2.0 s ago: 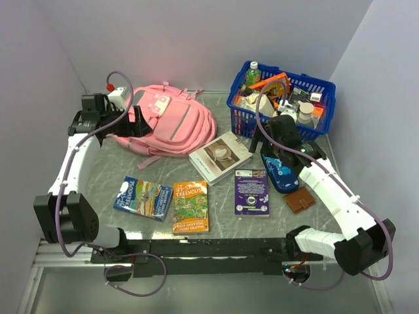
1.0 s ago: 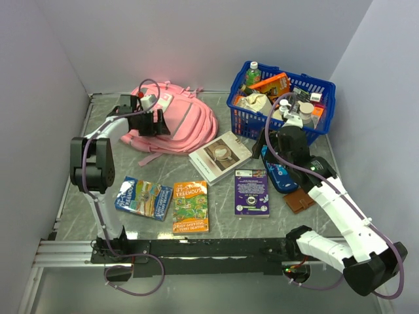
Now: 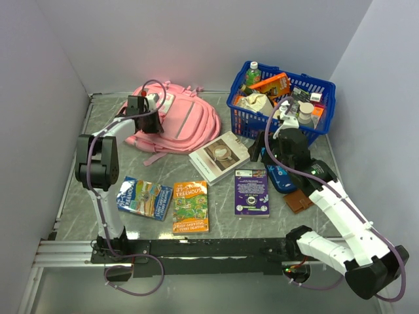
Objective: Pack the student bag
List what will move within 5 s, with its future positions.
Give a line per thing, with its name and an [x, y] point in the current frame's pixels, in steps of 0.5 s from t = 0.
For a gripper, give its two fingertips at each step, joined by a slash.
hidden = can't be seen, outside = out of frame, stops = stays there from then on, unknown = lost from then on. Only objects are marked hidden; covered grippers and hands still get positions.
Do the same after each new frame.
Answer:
pink backpack: [173, 120] [165, 117] [157, 114] [149, 121] [140, 129] [140, 129] [143, 126] [152, 119] [174, 144] [166, 162] [165, 166]
robot's left gripper: [163, 131]/[164, 131] [162, 119]/[162, 119] [150, 85]/[150, 85] [154, 111]/[158, 112] [169, 150]/[184, 160] [169, 147]/[181, 156] [175, 154]/[175, 154] [172, 110]/[172, 110] [188, 150]/[188, 150] [166, 200]/[168, 210] [147, 158]/[161, 173]
robot's right gripper: [249, 149]/[267, 151] [249, 150]/[262, 151] [250, 151]/[262, 152] [246, 151]/[259, 151] [242, 156]/[259, 156] [243, 156]/[259, 156] [245, 155]/[259, 155] [247, 156]/[259, 156] [248, 155]/[260, 155] [237, 152]/[253, 151] [212, 143]/[226, 135]

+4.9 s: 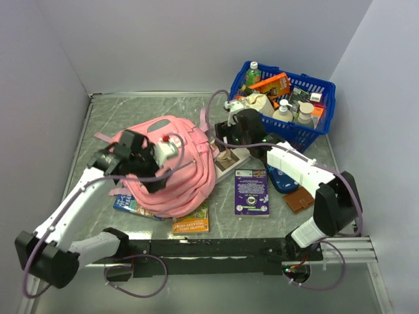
pink backpack: [165, 166] [164, 167] [163, 168] [160, 171] [158, 173] [157, 174] stops
robot's left gripper: [154, 169]/[165, 187] [154, 152]/[165, 160] [160, 158]/[163, 161] [160, 161]/[160, 161] [156, 161]/[156, 161] [154, 165]/[154, 165] stops
robot's right gripper: [215, 142]/[230, 136] [198, 156]/[206, 144] [193, 165]/[198, 154] [190, 173]/[192, 169] [180, 191]/[183, 182] [194, 166]/[197, 153] [185, 171]/[187, 159] [185, 166]/[188, 158] [183, 169]/[187, 158] [181, 169]/[184, 161] [186, 176]/[188, 166]

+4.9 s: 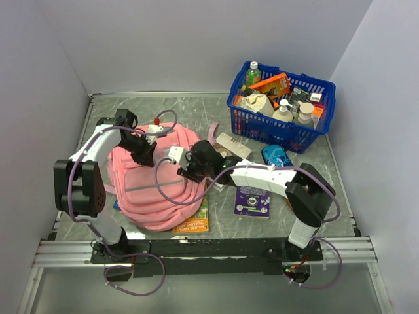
robot's left gripper: [154, 166]/[154, 166] [153, 165]/[153, 165] [153, 165]/[153, 165] [152, 165]/[152, 165] [154, 166]/[154, 166] [155, 166]/[155, 166] [155, 166]/[155, 166] [155, 166]/[155, 166] [155, 166]/[155, 166] [155, 166]/[155, 166] [158, 155]/[158, 155]
robot's right gripper: [186, 176]/[189, 167] [181, 167]/[181, 153] [183, 180]/[181, 168] [186, 183]/[185, 172] [185, 183]/[183, 172] [186, 187]/[185, 179] [190, 188]/[190, 184] [193, 192]/[192, 186] [194, 191]/[193, 183] [192, 188]/[192, 186] [192, 187]/[192, 187]

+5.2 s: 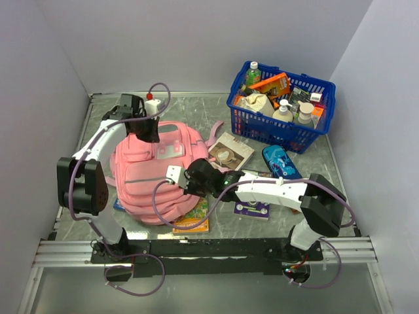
pink backpack: [160, 171] [158, 170] [158, 170] [154, 170] [155, 163] [156, 152] [154, 151] [153, 151] [153, 151] [156, 149] [156, 149]
robot's left gripper: [160, 141]/[160, 141] [155, 152]/[159, 156] [121, 172]/[124, 175] [119, 177]/[122, 181] [132, 177]/[134, 181] [116, 160]/[120, 166] [136, 165]/[138, 173] [133, 166]/[134, 175] [137, 168]/[137, 175] [143, 167]/[143, 167] [146, 166]/[146, 166]
robot's right gripper: [190, 186]/[190, 186] [190, 178]/[190, 178] [188, 183]/[188, 183] [181, 184]/[181, 184] [174, 177]/[174, 177] [189, 144]/[189, 144] [189, 149]/[189, 149] [190, 152]/[190, 152] [188, 153]/[188, 153] [192, 153]/[192, 153] [183, 163]/[183, 163]

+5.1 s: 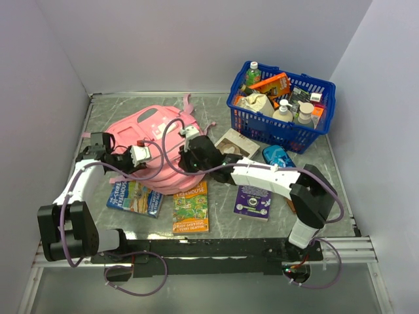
brown leather wallet: [299, 200] [299, 200] [299, 200] [299, 200] [301, 201] [302, 201] [297, 200] [288, 196] [283, 194] stops
robot's right gripper: [179, 165]/[179, 165] [159, 177]/[159, 177] [207, 159]/[228, 157] [277, 183]/[292, 199] [286, 197]/[298, 217] [291, 197]/[302, 216] [292, 194]/[303, 212] [284, 202]/[287, 205] [278, 200]/[278, 200] [274, 194]/[285, 207] [272, 187]/[283, 202]

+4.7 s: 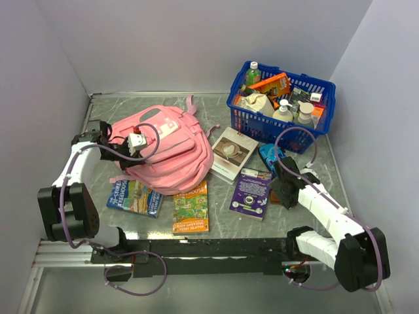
brown leather wallet: [283, 195] [283, 196] [285, 197] [285, 198] [285, 198] [285, 198] [286, 199] [287, 200] [288, 201] [291, 202] [294, 203]
robot's right gripper: [273, 190]/[283, 203] [272, 191]/[282, 203] [274, 203]/[280, 213] [275, 187]/[285, 200] [277, 193]/[286, 204] [276, 185]/[284, 197] [275, 190]/[283, 200] [272, 197]/[283, 207] [273, 188]/[282, 197] [277, 198]/[286, 206] [281, 201]/[281, 201]

